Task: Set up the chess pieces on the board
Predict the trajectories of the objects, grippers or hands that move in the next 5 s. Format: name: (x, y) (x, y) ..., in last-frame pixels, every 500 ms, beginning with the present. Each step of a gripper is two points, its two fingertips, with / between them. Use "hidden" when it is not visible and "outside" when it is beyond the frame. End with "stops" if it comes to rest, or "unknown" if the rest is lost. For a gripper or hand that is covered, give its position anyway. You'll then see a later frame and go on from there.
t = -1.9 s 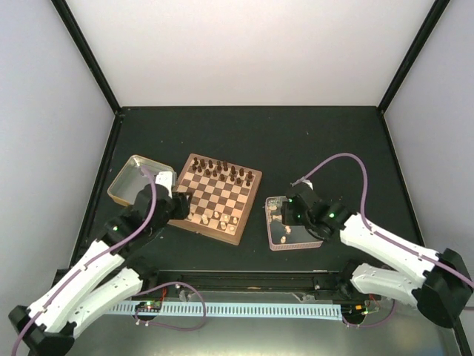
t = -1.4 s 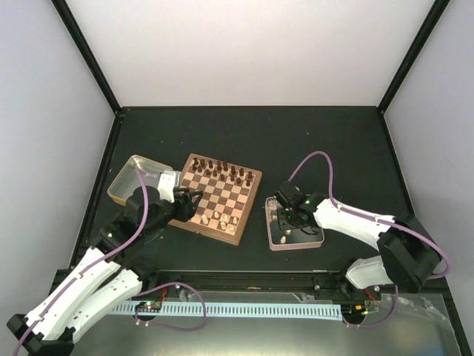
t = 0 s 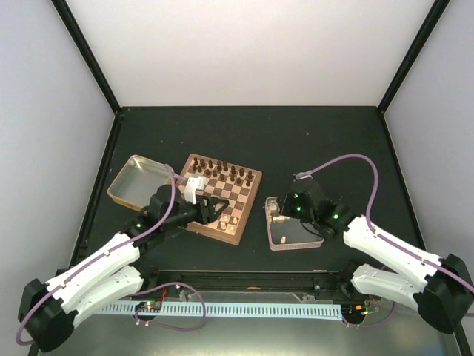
light wooden chess piece: hidden (254, 202) (252, 200) (248, 195) (242, 189) hidden hidden hidden hidden hidden (196, 217)
robot's left gripper: (218, 200)/(228, 203) (239, 203)/(251, 214) (248, 197)/(256, 203) (249, 198)/(254, 201) (231, 188)/(234, 189) (195, 205)/(198, 205) (193, 214)/(196, 215) (194, 217)/(197, 218) (193, 216)/(199, 217) (191, 215)/(200, 216) (189, 194)/(199, 196)
robot's right gripper: (279, 199)/(281, 200) (259, 195)/(259, 198) (252, 197)/(252, 200) (251, 195)/(251, 199) (261, 187)/(264, 202) (273, 192)/(283, 203) (281, 192)/(291, 202) (284, 193)/(295, 203) (284, 193)/(295, 203) (284, 193)/(295, 203) (281, 201)/(294, 206)

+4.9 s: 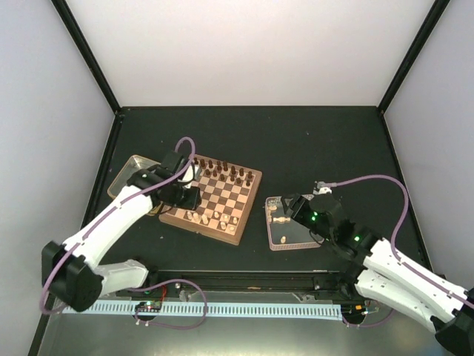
light wooden chess piece: (281, 220) (281, 220) (282, 221) (284, 223) (285, 223) hidden (282, 209) (280, 210) (279, 210) (278, 207) hidden
robot's left gripper: (190, 201)/(200, 202) (189, 191)/(199, 194) (193, 193)/(203, 197) (194, 194)/(203, 198) (195, 193)/(204, 198) (204, 196)/(214, 199) (238, 207)/(249, 213) (268, 208)/(279, 218) (274, 210)/(279, 214) (275, 208)/(277, 209) (212, 195)/(214, 196)
robot's right gripper: (282, 197)/(296, 205) (274, 208)/(288, 208) (276, 220)/(289, 215) (279, 218)/(284, 216) (279, 215)/(285, 213) (283, 205)/(285, 205) (289, 199)/(291, 200) (282, 208)/(282, 209) (282, 206)/(281, 208) (289, 205)/(290, 207) (306, 207)/(307, 208)

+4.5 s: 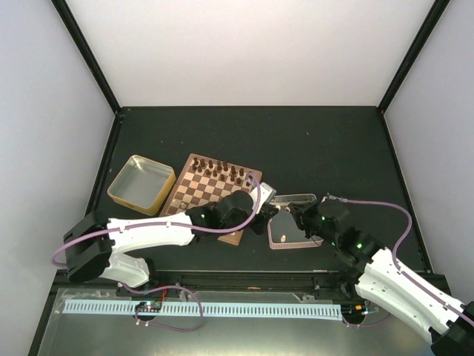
light wooden chess piece: (278, 207) hidden hidden hidden hidden hidden hidden hidden hidden (201, 210) (201, 210)
robot's left gripper: (274, 208)/(276, 209) (208, 195)/(210, 196) (181, 206)/(184, 206) (178, 216)/(181, 216) (176, 218)/(183, 218) (177, 217)/(179, 217) (173, 211)/(175, 211) (185, 192)/(187, 192) (199, 204)/(201, 205) (199, 209)/(202, 210) (198, 207)/(205, 208)
robot's right gripper: (290, 205)/(291, 207) (306, 207)/(307, 208) (305, 208)/(307, 209) stops

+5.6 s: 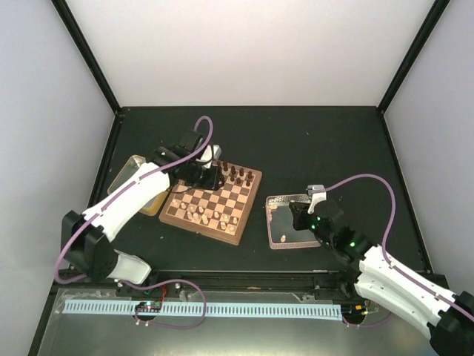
light wooden chess piece: hidden hidden (278, 200) hidden hidden (262, 193) hidden hidden hidden hidden (172, 211)
robot's left gripper: (213, 183)/(224, 184) (251, 179)/(263, 180) (271, 195)/(282, 196) (279, 200)/(284, 200) (279, 200)/(281, 200) (260, 187)/(263, 188) (205, 189)/(208, 189) (168, 209)/(171, 208) (170, 208)/(173, 207) (166, 210)/(175, 206) (164, 199)/(174, 195)
robot's right gripper: (291, 204)/(293, 204) (279, 198)/(281, 197) (278, 202)/(280, 200) (277, 202)/(279, 199) (276, 204)/(283, 196) (291, 199)/(304, 192) (284, 195)/(299, 195) (280, 197)/(294, 197) (280, 196)/(294, 197) (280, 197)/(294, 198) (285, 199)/(298, 202)

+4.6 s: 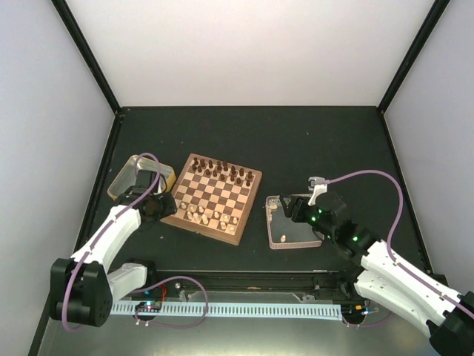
light wooden chess piece: (270, 217) (270, 217) (270, 217) (270, 217) (270, 217) (270, 217) hidden hidden hidden (270, 207) (270, 207)
robot's left gripper: (166, 210)/(175, 206) (167, 194)/(176, 191) (179, 189)/(187, 187) (181, 189)/(189, 186) (181, 189)/(189, 186) (180, 188)/(189, 186) (181, 186)/(190, 183) (182, 185)/(190, 183) (192, 188)/(202, 187) (230, 202)/(242, 209) (262, 206)/(270, 213)
robot's right gripper: (281, 196)/(295, 198) (283, 202)/(296, 203) (274, 203)/(281, 206) (269, 216)/(274, 217) (279, 217)/(284, 217) (270, 214)/(279, 215) (270, 214)/(275, 214) (275, 211)/(280, 210) (281, 214)/(283, 214) (273, 200)/(273, 202) (271, 204)/(271, 206)

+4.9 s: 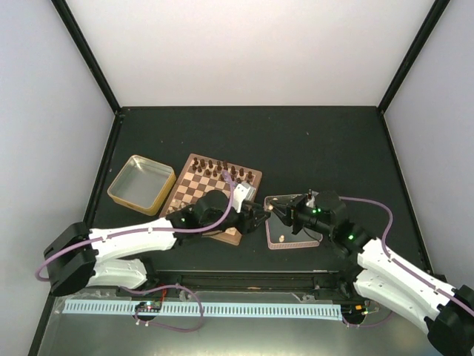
light wooden chess piece: (270, 207) hidden (273, 206) (273, 208) (272, 207) (267, 207) (249, 205) hidden hidden hidden hidden
robot's left gripper: (260, 207)/(269, 214) (270, 207)/(272, 209) (270, 208)/(272, 209) (269, 210)/(273, 212) (270, 208)/(275, 212) (271, 204)/(274, 206) (220, 210)/(223, 211) (214, 207)/(217, 209) (211, 216)/(214, 217) (211, 222)/(215, 224) (212, 224)/(217, 226)
robot's right gripper: (271, 203)/(271, 205) (272, 205)/(272, 207) (276, 201)/(278, 211) (276, 203)/(276, 205) (274, 204)/(274, 206) (275, 200)/(276, 211) (292, 201)/(301, 209) (296, 204)/(309, 210) stops

